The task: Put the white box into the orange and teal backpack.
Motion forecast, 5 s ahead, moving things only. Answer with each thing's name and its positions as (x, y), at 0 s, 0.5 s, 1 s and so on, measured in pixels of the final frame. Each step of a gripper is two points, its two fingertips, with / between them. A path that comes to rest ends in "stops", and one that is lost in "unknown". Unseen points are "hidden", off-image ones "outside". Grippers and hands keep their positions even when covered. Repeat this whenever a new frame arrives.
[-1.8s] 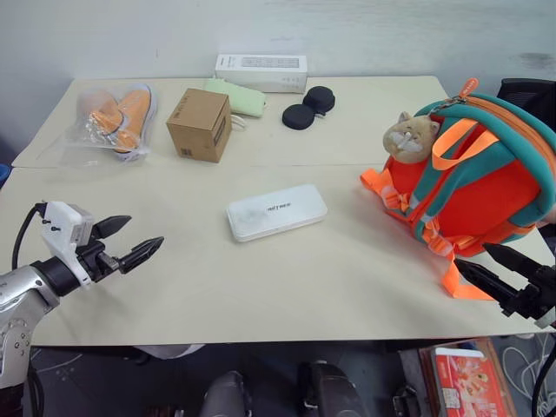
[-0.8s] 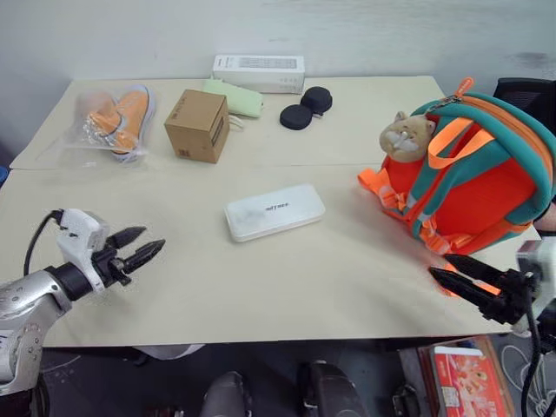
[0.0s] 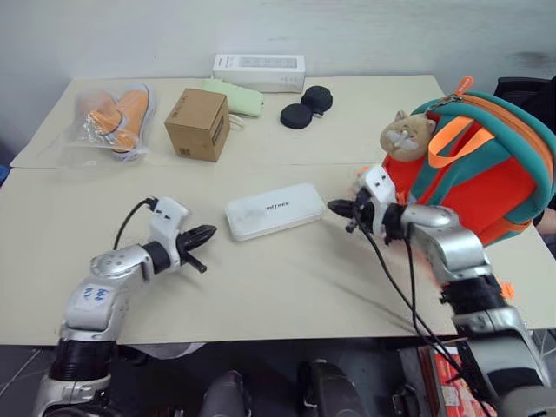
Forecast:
orange and teal backpack: (470, 175) (468, 173) (466, 171) (468, 171) (468, 171) (464, 170) (460, 168) (463, 169) (472, 173) (480, 177) (485, 176)
plush hamster zipper charm: (407, 137) (405, 136) (402, 135) (404, 136) (405, 136) (400, 135) (395, 134) (398, 135) (410, 137) (421, 139) (428, 138)
left gripper: (215, 227)/(217, 229) (215, 223)/(217, 226) (206, 222)/(208, 224) (207, 213)/(210, 211) (222, 209)/(227, 206) (224, 217)/(228, 214) (227, 225)/(230, 223) (234, 225)/(238, 223) (243, 222)/(247, 220) (252, 218)/(256, 216) (250, 212)/(254, 210)
right gripper: (327, 205)/(328, 202) (319, 221)/(322, 219) (321, 227)/(324, 224) (323, 224)/(326, 221) (323, 223)/(326, 220) (324, 223)/(327, 221) (326, 224)/(329, 221) (330, 225)/(333, 223) (330, 227)/(332, 224) (329, 228)/(332, 225) (367, 238)/(379, 231)

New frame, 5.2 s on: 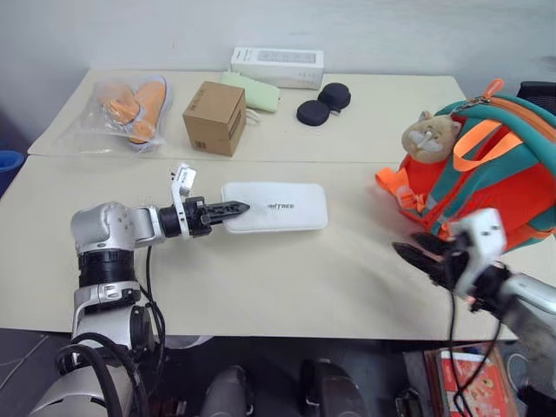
white flat box: (275, 207) (261, 169) (245, 155) (248, 140) (260, 125) (269, 111) (293, 117) (308, 168) hidden hidden hidden
orange and teal backpack: (486, 175) (482, 171) (476, 163) (446, 172) (409, 182) (408, 188) (417, 187) (417, 182) (414, 182) (408, 187) (413, 188)
plush hamster zipper charm: (430, 137) (421, 132) (415, 118) (393, 143) (364, 174) (363, 185) (375, 184) (376, 192) (366, 184) (355, 184) (359, 177)
left gripper: (246, 208)/(250, 207) (229, 176)/(235, 174) (216, 162)/(222, 160) (211, 149)/(219, 148) (212, 136)/(220, 137) (220, 121)/(228, 121) (242, 126)/(251, 129) (274, 160)/(278, 175) (374, 167)/(375, 186) (309, 127)/(318, 167) (352, 139)/(364, 188)
right gripper: (392, 244)/(410, 235) (427, 194)/(435, 194) (400, 168)/(412, 169) (397, 193)/(407, 189) (394, 226)/(402, 215) (402, 240)/(409, 228) (418, 238)/(424, 227) (407, 224)/(414, 214) (394, 225)/(401, 215) (382, 235)/(389, 225) (379, 235)/(386, 225)

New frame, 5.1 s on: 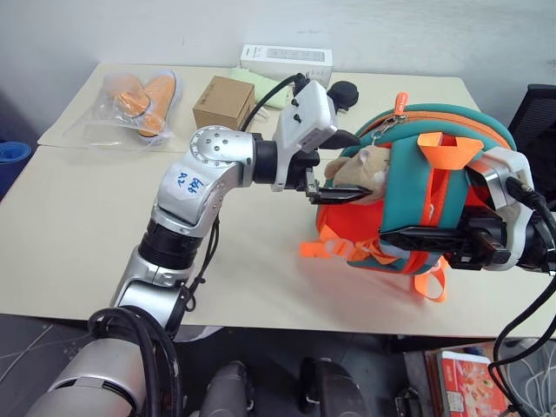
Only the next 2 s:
plush hamster zipper charm: (360, 175) (357, 171) (295, 155) (292, 216) (289, 209)
left gripper: (361, 142)/(374, 192) (342, 157)/(347, 174) (282, 143)/(285, 156) (279, 210)/(281, 223) (215, 199)/(225, 235)
right gripper: (379, 235)/(386, 225) (381, 237)/(388, 227) (379, 246)/(386, 236) (392, 242)/(399, 229) (479, 243)/(478, 215)

